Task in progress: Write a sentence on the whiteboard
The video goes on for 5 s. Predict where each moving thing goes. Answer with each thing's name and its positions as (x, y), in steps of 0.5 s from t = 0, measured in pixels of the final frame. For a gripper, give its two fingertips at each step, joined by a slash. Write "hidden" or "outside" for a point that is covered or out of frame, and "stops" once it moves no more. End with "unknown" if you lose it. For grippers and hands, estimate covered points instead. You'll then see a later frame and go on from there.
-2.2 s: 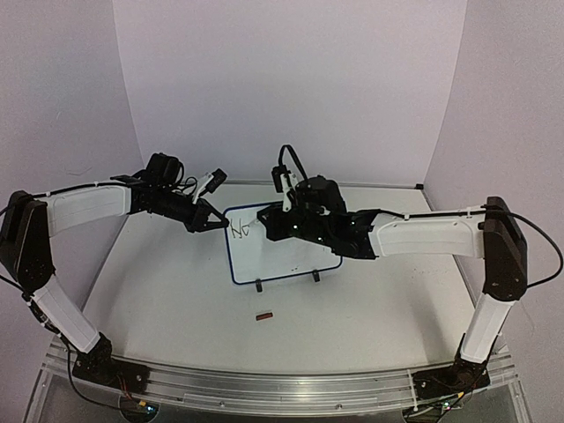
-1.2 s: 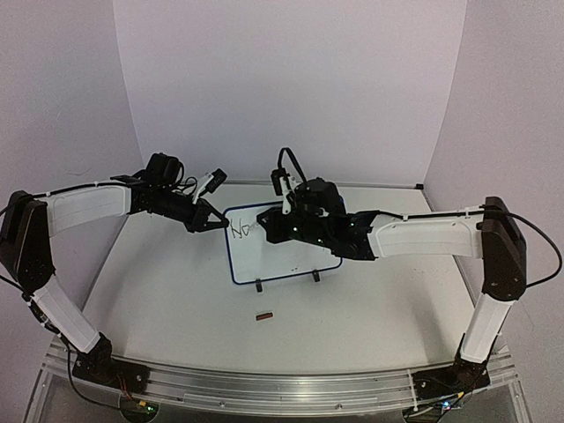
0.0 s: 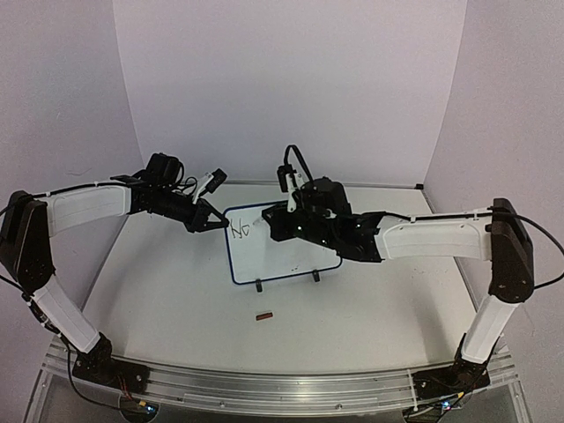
white marker: (265, 217) (263, 214) (263, 232) (264, 231) (264, 216) (264, 216) (266, 218) (265, 220) (265, 225) (273, 224) (270, 222)
right gripper: (264, 218)/(264, 212) (261, 215)/(261, 210) (261, 233)/(261, 227) (262, 232)/(262, 227) (262, 216)/(262, 211) (263, 216)/(263, 211) (265, 219)/(265, 213) (264, 221)/(264, 215) (264, 226)/(264, 220) (271, 224)/(271, 219) (268, 223)/(268, 218)

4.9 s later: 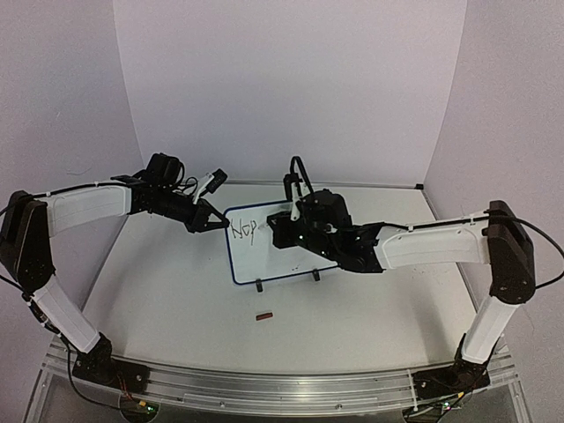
white marker: (270, 222) (271, 223) (272, 221) (272, 218) (270, 219) (269, 223) (270, 227) (271, 231) (292, 218) (295, 215) (289, 218)
right gripper: (268, 223)/(268, 218) (269, 224)/(269, 219) (271, 222)/(271, 216) (271, 219)/(271, 213) (268, 219)/(268, 214) (267, 224)/(267, 218) (268, 228)/(268, 223) (270, 232)/(270, 226) (290, 218)/(290, 212) (293, 216)/(293, 211) (287, 219)/(287, 213)

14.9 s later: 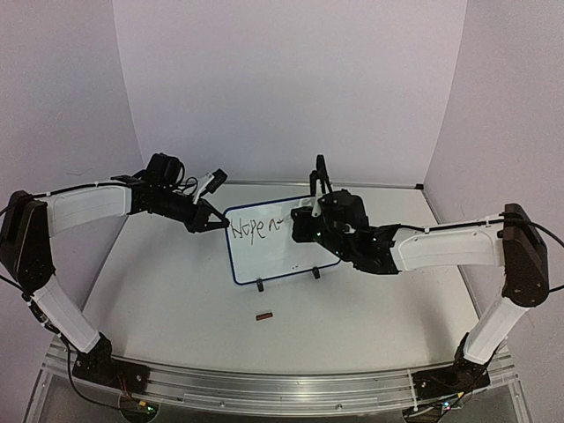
white marker: (293, 214) (291, 213) (290, 215) (289, 219) (292, 223) (300, 220) (305, 214) (300, 215) (295, 214) (295, 216) (297, 219)
right gripper: (292, 216)/(293, 211) (290, 215)/(290, 209) (288, 216)/(288, 211) (288, 221)/(288, 216) (290, 225)/(291, 220) (298, 221)/(299, 216) (304, 215)/(304, 210) (298, 216)/(298, 211) (294, 215)/(294, 210) (293, 217)/(293, 212) (295, 220)/(295, 215)

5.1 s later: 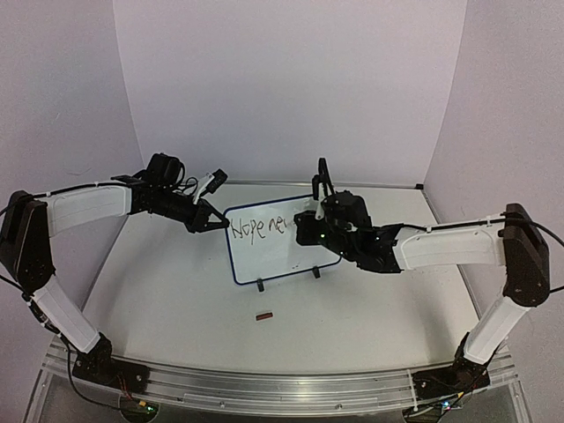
white marker: (297, 219) (297, 221) (298, 219) (299, 216) (304, 207) stops
right gripper: (295, 221)/(295, 216) (296, 223)/(296, 217) (296, 221)/(296, 215) (297, 217)/(297, 212) (303, 208)/(303, 203) (304, 213)/(304, 208) stops

